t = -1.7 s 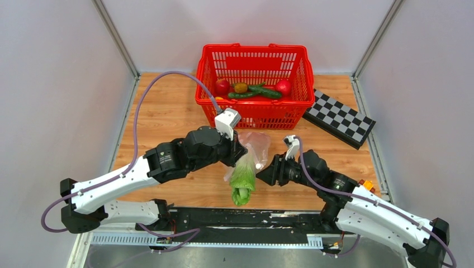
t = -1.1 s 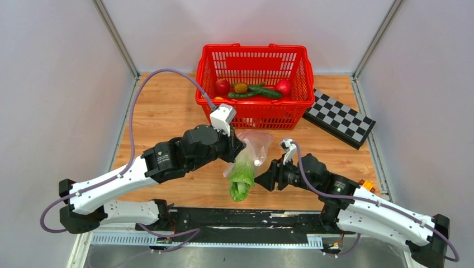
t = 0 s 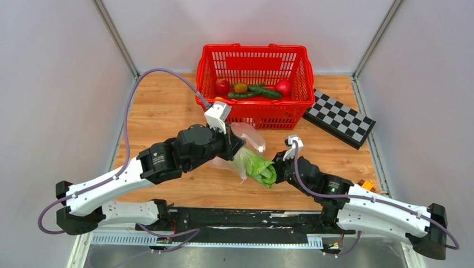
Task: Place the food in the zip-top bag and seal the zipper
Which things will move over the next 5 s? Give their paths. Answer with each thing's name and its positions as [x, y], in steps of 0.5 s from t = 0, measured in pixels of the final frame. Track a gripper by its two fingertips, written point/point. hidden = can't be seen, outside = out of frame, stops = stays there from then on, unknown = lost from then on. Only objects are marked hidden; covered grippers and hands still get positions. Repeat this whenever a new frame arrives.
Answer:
clear zip-top bag: [239, 150] [222, 144] [204, 139] [222, 166] [226, 162] [223, 163] [213, 166] stops
green lettuce: [255, 166] [227, 160] [200, 154] [230, 170] [229, 172] [223, 174] [211, 177] stops
dark green cucumber: [265, 92] [265, 92] [265, 92] [265, 92] [265, 92] [265, 92] [265, 92] [266, 100] stops
robot's left gripper: [244, 141]/[244, 141] [219, 126]/[219, 126] [196, 124]/[196, 124] [220, 152]/[220, 152] [228, 147]/[228, 147] [224, 149]/[224, 149] [212, 154]/[212, 154] [210, 155]/[210, 155] [211, 157]/[211, 157] stops
robot's right gripper: [261, 166]/[262, 166] [262, 133]/[262, 133] [231, 147]/[231, 146] [257, 162]/[258, 162] [257, 154]/[267, 149] [264, 89]/[285, 86] [262, 97]/[280, 94] [251, 111]/[266, 104] [239, 116]/[249, 104] [241, 122]/[248, 112] [241, 120]/[252, 109]

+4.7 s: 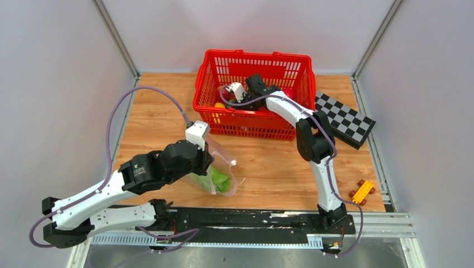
grey toy fish: [244, 110] [245, 103] [245, 96] [245, 89] [255, 87] [262, 114] [255, 149] [248, 184] [238, 181] [231, 173] [227, 169]
green pepper with stem: hidden hidden hidden [245, 111] [248, 117] [249, 121] stops
robot's left gripper: [213, 158]/[213, 158] [212, 158]/[212, 158] [212, 158]/[212, 158] [215, 158]/[215, 158] [218, 157]/[218, 157] [222, 157]/[222, 157] [223, 157]/[223, 157] [222, 154]/[222, 154] [226, 158]/[226, 158] stops
robot's right gripper: [242, 120]/[247, 113] [240, 123]/[251, 112] [246, 121]/[248, 120] [249, 103]/[254, 101] [255, 102]/[260, 100] [264, 129]/[268, 125] [269, 179]/[271, 174] [257, 204]/[259, 198] [244, 192]/[247, 186] [232, 177]/[236, 171] [227, 177]/[237, 164]

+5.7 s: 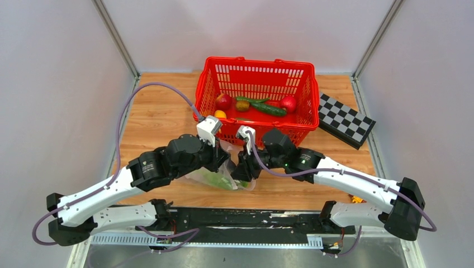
grey toy fish: [224, 166] [216, 164] [210, 164] [209, 164] [207, 164] [206, 164] [206, 165] stops
dark red apple: hidden hidden hidden hidden hidden hidden hidden hidden [268, 113] [265, 119] [248, 160]
robot's left gripper: [230, 155]/[230, 155] [228, 153]/[228, 153] [224, 150]/[224, 150] [220, 148]/[220, 148] [218, 150]/[218, 150] [217, 151]/[217, 151] [220, 152]/[220, 152] [220, 152]/[220, 152] [221, 153]/[221, 153] [224, 153]/[224, 153] [225, 152]/[225, 152]
robot's right gripper: [231, 176]/[233, 172] [219, 173]/[222, 167] [222, 171]/[229, 159] [242, 158]/[252, 142] [268, 92]/[290, 87] [263, 125]/[282, 119] [264, 136]/[281, 129] [264, 135]/[278, 130] [266, 117]/[280, 112] [262, 123]/[272, 114] [248, 170]/[252, 157]

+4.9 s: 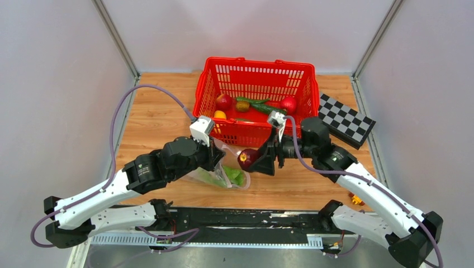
clear zip-top bag: [218, 167] [218, 164] [219, 164] [220, 165] [220, 166] [225, 169] [218, 167] [202, 160] [200, 161] [206, 165] [212, 169]
green lettuce: [220, 176] [221, 174] [223, 174] [227, 174] [230, 174] [230, 180] [224, 178] [207, 170] [205, 170] [212, 174] [219, 178]
grey toy fish: [210, 167] [208, 165] [209, 166] [209, 168] [209, 170] [215, 176] [208, 174] [190, 164] [187, 165] [192, 168] [197, 172]
dark red apple: [249, 159] [239, 163] [235, 163] [232, 161] [230, 160] [227, 157] [214, 156] [198, 146] [194, 147] [199, 152] [204, 157]
robot's left gripper: [225, 152]/[225, 152] [228, 154]/[228, 154] [236, 157]/[236, 157] [224, 149]/[224, 149] [224, 147]/[224, 147] [223, 147]/[223, 147] [208, 143]/[208, 143] [192, 138]/[192, 138] [207, 148]/[207, 148] [214, 150]/[214, 150] [208, 148]/[208, 148]
robot's right gripper: [249, 167]/[254, 154] [237, 174]/[244, 164] [230, 168]/[239, 156] [225, 173]/[234, 156] [225, 167]/[226, 164] [218, 163]/[224, 154] [234, 163]/[240, 149] [260, 108]/[277, 100] [258, 114]/[270, 107] [249, 117]/[259, 108] [250, 126]/[257, 117]

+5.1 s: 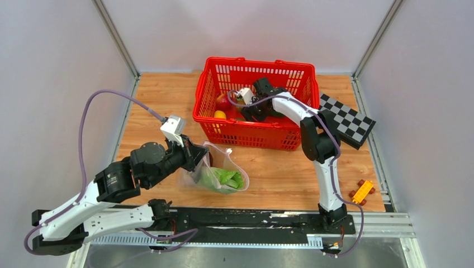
green pepper with stem: [250, 122] [249, 115] [248, 106] [248, 111] [246, 134] [245, 156] [241, 170] [234, 167] [229, 164] [223, 160] [218, 156]
robot's left gripper: [209, 148]/[209, 148] [208, 148]/[208, 148] [209, 148]/[209, 148] [212, 148]/[212, 148] [216, 148]/[216, 148] [219, 147]/[219, 147] [220, 147]/[220, 147] [224, 150]/[224, 150] [221, 149]/[221, 149] stops
robot's right gripper: [251, 127]/[258, 119] [255, 123]/[256, 121] [256, 115]/[258, 114] [259, 109]/[261, 107] [256, 118]/[258, 116] [252, 164]/[253, 162] [251, 175]/[253, 173] [236, 172]/[239, 170] [232, 165]/[237, 158] [248, 142]/[259, 134] [262, 98]/[281, 92]

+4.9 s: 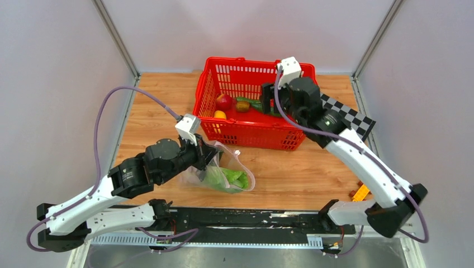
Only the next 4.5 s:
dark green cucumber: [269, 109] [269, 109] [268, 110] [266, 112] [262, 112] [267, 104] [264, 108] [255, 142] [251, 175] [243, 170]
robot's right gripper: [262, 97]/[280, 91] [265, 104]/[280, 96] [264, 115]/[277, 105] [264, 122]/[274, 114] [265, 121]/[271, 117] [264, 113]/[271, 109] [260, 111]/[265, 106] [252, 156]/[254, 149] [252, 188]/[254, 181] [241, 177]/[245, 170]

